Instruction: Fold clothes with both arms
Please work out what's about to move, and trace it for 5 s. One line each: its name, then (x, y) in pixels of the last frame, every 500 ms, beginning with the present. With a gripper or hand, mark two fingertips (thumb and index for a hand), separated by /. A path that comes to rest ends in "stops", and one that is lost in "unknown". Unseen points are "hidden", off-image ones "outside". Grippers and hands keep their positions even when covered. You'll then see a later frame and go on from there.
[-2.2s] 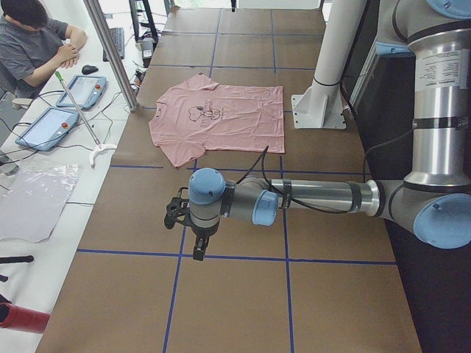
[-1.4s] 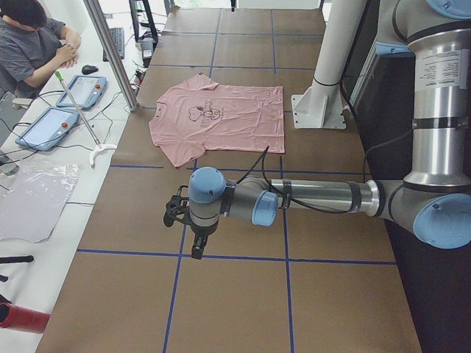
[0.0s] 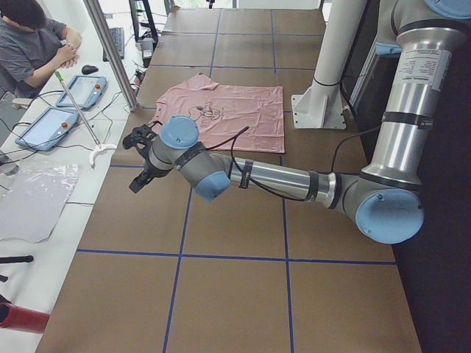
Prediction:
robot's left gripper: (134, 186)/(155, 169) (130, 174)/(151, 160) (141, 168)/(160, 153) (152, 164)/(168, 148) stops
robot's right gripper: (210, 11)/(207, 4) (200, 11)/(199, 5) (189, 25)/(190, 19) (191, 52)/(193, 47) (195, 68)/(197, 63) (198, 74)/(200, 70) (199, 76)/(200, 71) (200, 77)/(201, 72) (200, 78)/(201, 74) (199, 76)/(199, 76) (192, 78)/(192, 78)

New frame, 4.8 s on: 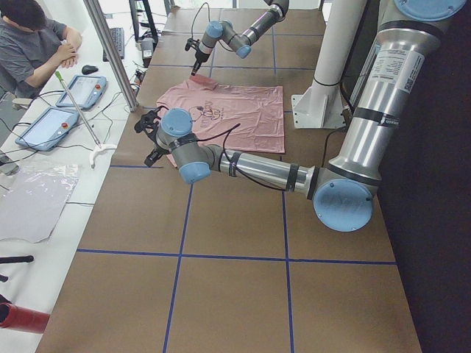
robot's left gripper: (152, 162)/(168, 146) (152, 162)/(168, 146) (152, 162)/(168, 146) (154, 161)/(169, 145) (163, 157)/(174, 140) (164, 159)/(170, 146) (167, 165)/(171, 155) (171, 168)/(175, 159) (174, 169)/(177, 161) (176, 166)/(176, 164) (177, 152)/(177, 152)
robot's right gripper: (195, 76)/(195, 76) (191, 84)/(191, 84) (192, 90)/(192, 89) (189, 90)/(191, 84) (182, 72)/(185, 63) (187, 44)/(188, 36) stops

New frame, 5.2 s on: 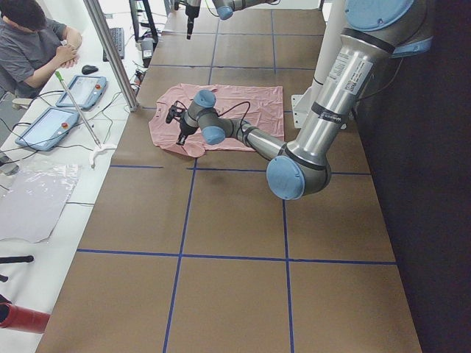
robot's left gripper: (179, 143)/(179, 142) (186, 125)/(186, 125) (186, 125)/(186, 124) (191, 117)/(194, 107) (207, 112)/(212, 98) (235, 119)/(238, 104) (262, 139)/(262, 125) (275, 151)/(274, 140) (278, 153)/(277, 145) stops
robot's right gripper: (189, 41)/(190, 34) (189, 41)/(190, 34) (189, 41)/(190, 34) (192, 45)/(193, 38) (215, 59)/(218, 53) (254, 75)/(257, 68) (271, 81)/(273, 74) stops

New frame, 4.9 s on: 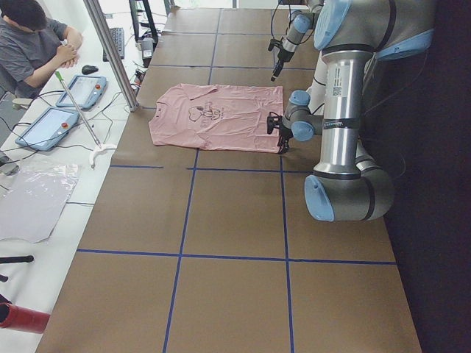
robot's left gripper: (279, 154)/(279, 147) (282, 154)/(282, 147) (283, 153)/(282, 147) (282, 150)/(282, 150) (282, 149)/(282, 148) (282, 148)/(282, 147) (282, 148)/(282, 147) (282, 147)/(282, 147) (282, 147)/(282, 146) (287, 129)/(287, 128) (282, 97)/(282, 96)
robot's right gripper: (272, 81)/(274, 74) (272, 81)/(274, 74) (272, 81)/(274, 74) (272, 82)/(274, 75) (276, 85)/(278, 79) (280, 90)/(282, 85) (280, 90)/(281, 86) (280, 90)/(281, 88) (280, 89)/(280, 88) (277, 76)/(277, 76) (279, 46)/(279, 46)

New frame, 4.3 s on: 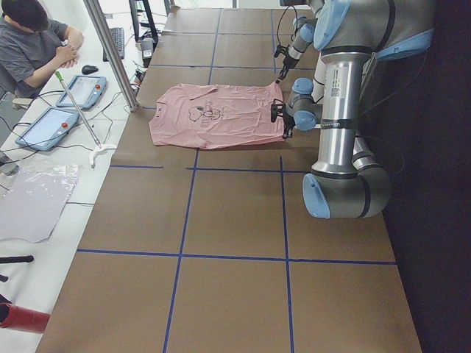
pink T-shirt: (217, 115) (215, 116) (213, 116) (211, 116) (209, 116) stops
robot's left gripper: (283, 141)/(283, 141) (288, 111)/(288, 110) (267, 95)/(267, 95) (220, 106)/(220, 106) (195, 120)/(196, 119) (186, 133)/(186, 133) (182, 143)/(182, 143) (181, 144)/(184, 139) (187, 147)/(195, 134) (214, 150)/(218, 138) (230, 147)/(232, 138)
robot's right gripper: (278, 86)/(278, 86) (279, 59)/(279, 58) (272, 45)/(272, 45) (233, 53)/(233, 53) (199, 67)/(199, 66) (191, 76)/(191, 76) (190, 80)/(190, 80) (190, 83)/(191, 80) (189, 76)/(191, 67) (190, 70)/(192, 62) (191, 70)/(192, 62)

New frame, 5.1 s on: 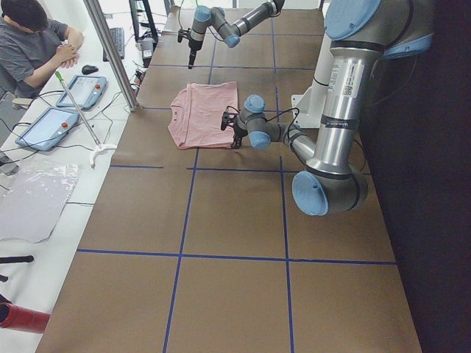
pink T-shirt: (206, 116) (206, 116) (205, 117) (199, 121) (190, 128) (183, 135) (180, 140) stops
human hand on the left: (73, 46)/(77, 51) (73, 45)/(78, 51) (73, 45)/(78, 51) (73, 45)/(78, 51) (72, 44)/(77, 50) (63, 38)/(68, 43) (57, 30)/(61, 34) (59, 23)/(63, 25) (62, 18)/(66, 19) (65, 21)/(70, 22) (67, 25)/(73, 28)
human hand on the right: (67, 58)/(63, 66) (67, 58)/(63, 66) (67, 58)/(63, 66) (67, 58)/(63, 66) (66, 58)/(63, 66) (65, 46)/(66, 49) (64, 29)/(69, 28) (63, 16)/(68, 13) (62, 7)/(67, 2) (63, 8)/(66, 2) (63, 15)/(66, 10)
robot's left gripper: (232, 147)/(233, 138) (237, 148)/(238, 141) (239, 144)/(239, 144) (217, 151)/(218, 150) (170, 159)/(170, 159) (144, 166)/(144, 166) (146, 163)/(154, 156) (147, 161)/(158, 150) stops
robot's right gripper: (191, 70)/(192, 62) (191, 70)/(192, 62) (191, 70)/(193, 62) (191, 70)/(193, 62) (191, 71)/(193, 62) (191, 71)/(193, 63) (188, 81)/(193, 73) (187, 97)/(191, 91) (189, 106)/(192, 100) (189, 109)/(192, 103) (189, 109)/(192, 104)

